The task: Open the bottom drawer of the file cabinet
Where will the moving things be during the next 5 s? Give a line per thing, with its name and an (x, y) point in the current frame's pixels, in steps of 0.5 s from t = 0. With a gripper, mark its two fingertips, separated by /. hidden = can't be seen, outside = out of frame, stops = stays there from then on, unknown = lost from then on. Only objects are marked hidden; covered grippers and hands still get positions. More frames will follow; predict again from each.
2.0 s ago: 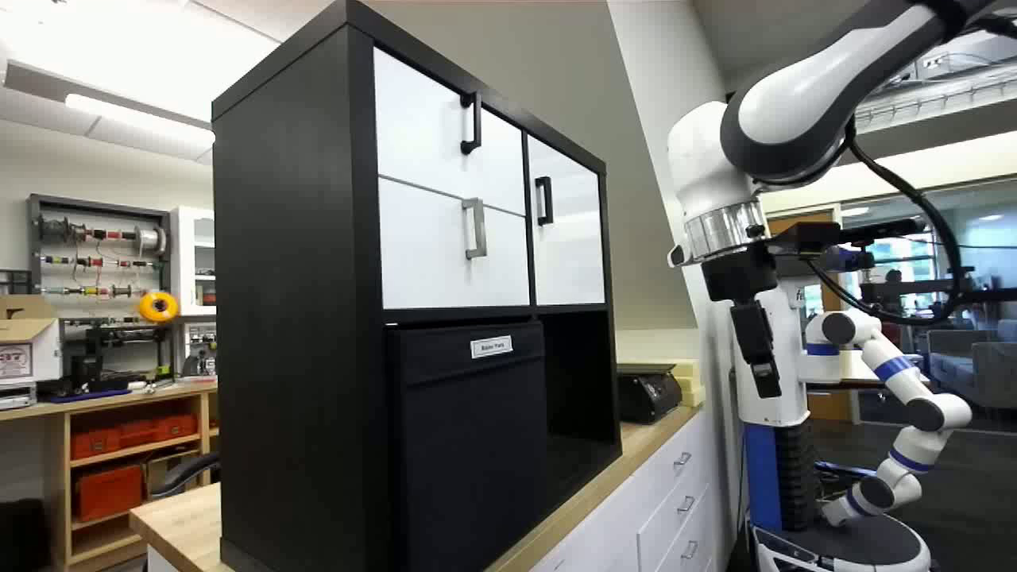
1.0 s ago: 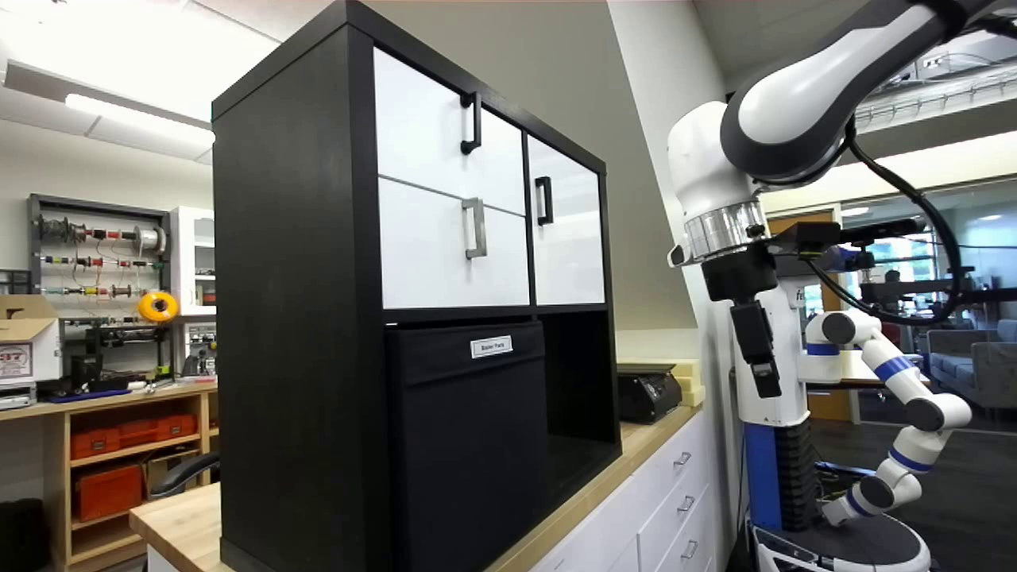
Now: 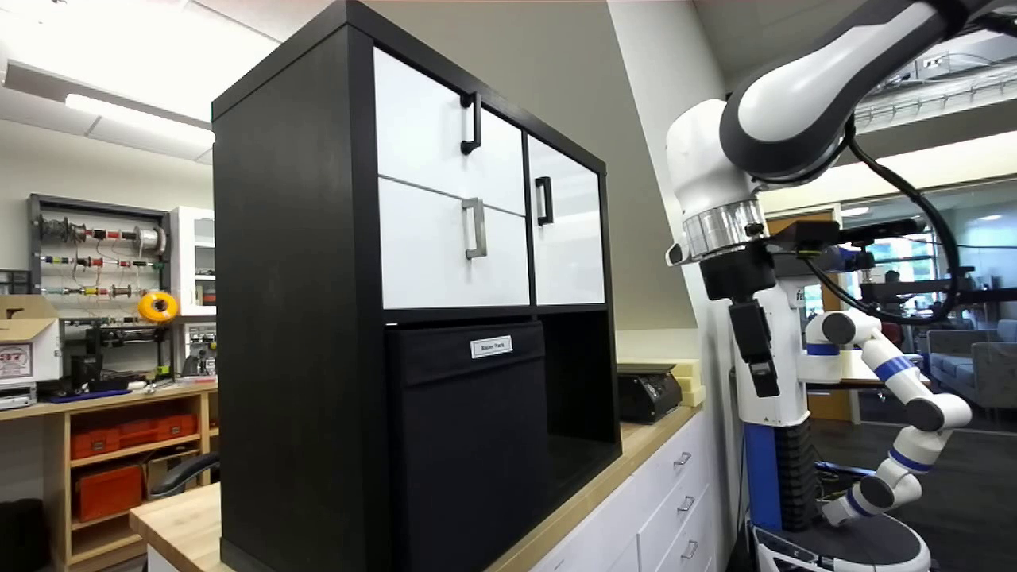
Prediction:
gripper: (768, 381)/(769, 396) (744, 362)/(742, 375) (707, 339)/(695, 347) (656, 319)/(635, 323) (616, 276)/(587, 274) (584, 255)/(553, 252) (557, 250)/(525, 248) (542, 241)/(510, 240) (530, 237)/(497, 234) stops

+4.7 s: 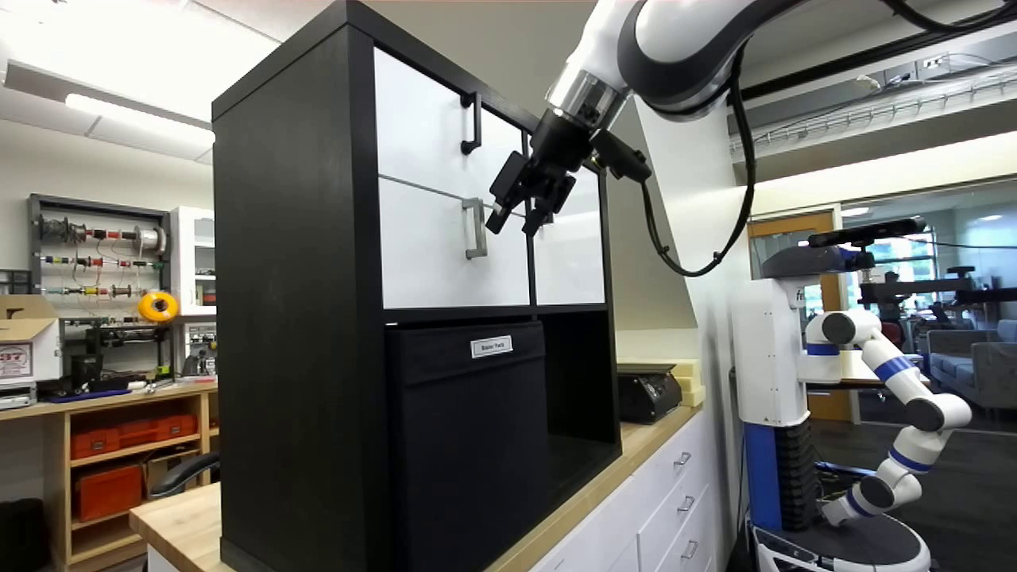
gripper: (526, 234)/(493, 231) (526, 235)/(493, 232) (525, 235)/(492, 232) (518, 231)/(485, 228) (508, 232)/(474, 229) (491, 230)/(473, 229) (482, 230)/(477, 229) (482, 230)/(477, 229) (483, 230)/(478, 229) (492, 227)/(487, 227) (508, 223)/(503, 222)

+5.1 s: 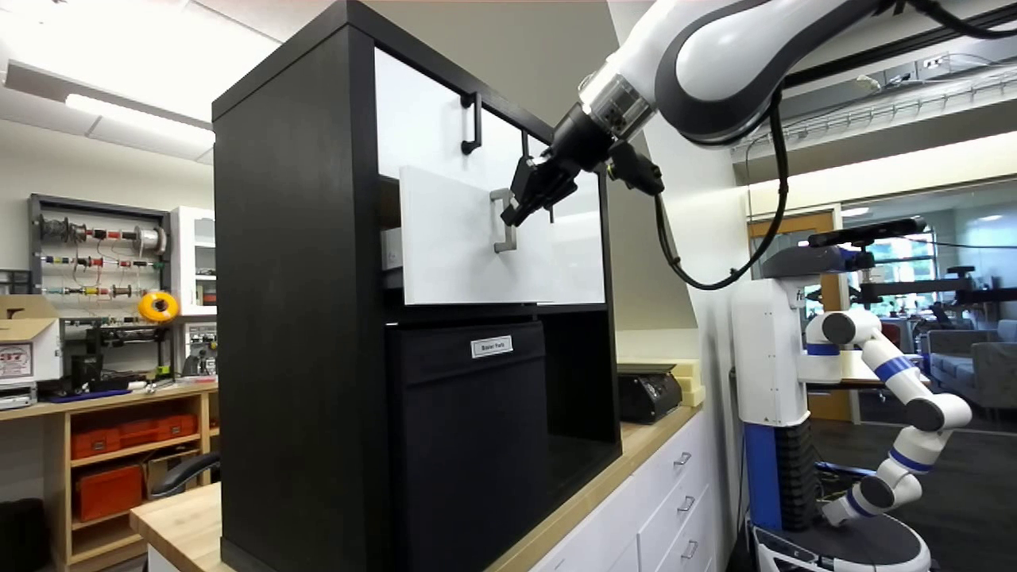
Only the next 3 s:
white drawer with silver handle: (469, 243) (479, 241) (492, 239) (510, 234) (526, 231) (535, 229) (534, 227)
gripper: (511, 222)/(506, 222) (528, 219)/(523, 218) (550, 215)/(545, 214) (584, 210)/(579, 208) (611, 205)/(606, 203) (629, 203)/(624, 201) (681, 256)/(661, 253)

